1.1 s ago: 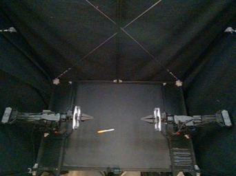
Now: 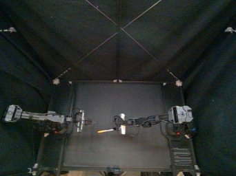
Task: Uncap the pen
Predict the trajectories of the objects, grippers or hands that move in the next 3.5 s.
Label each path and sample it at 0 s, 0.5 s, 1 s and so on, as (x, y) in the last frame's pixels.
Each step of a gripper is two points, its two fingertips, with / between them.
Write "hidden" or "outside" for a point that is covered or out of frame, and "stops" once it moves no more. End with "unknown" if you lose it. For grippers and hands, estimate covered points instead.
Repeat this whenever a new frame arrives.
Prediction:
white pen with orange cap: (106, 131) (106, 131) (106, 131) (106, 130) (105, 128) (105, 123) (105, 121) (106, 119)
left gripper: (96, 122)/(96, 123) (96, 122)/(96, 123) (96, 122)/(96, 123) (96, 120)/(96, 123) (97, 119)/(96, 124) (98, 116)/(97, 126) (101, 117)/(101, 125) (100, 118)/(100, 121)
right gripper: (112, 123)/(112, 129) (111, 127)/(111, 132) (110, 130)/(110, 132) (110, 129)/(110, 131) (110, 127)/(110, 129) (111, 122)/(111, 124) (112, 120)/(112, 122) (114, 118)/(114, 121)

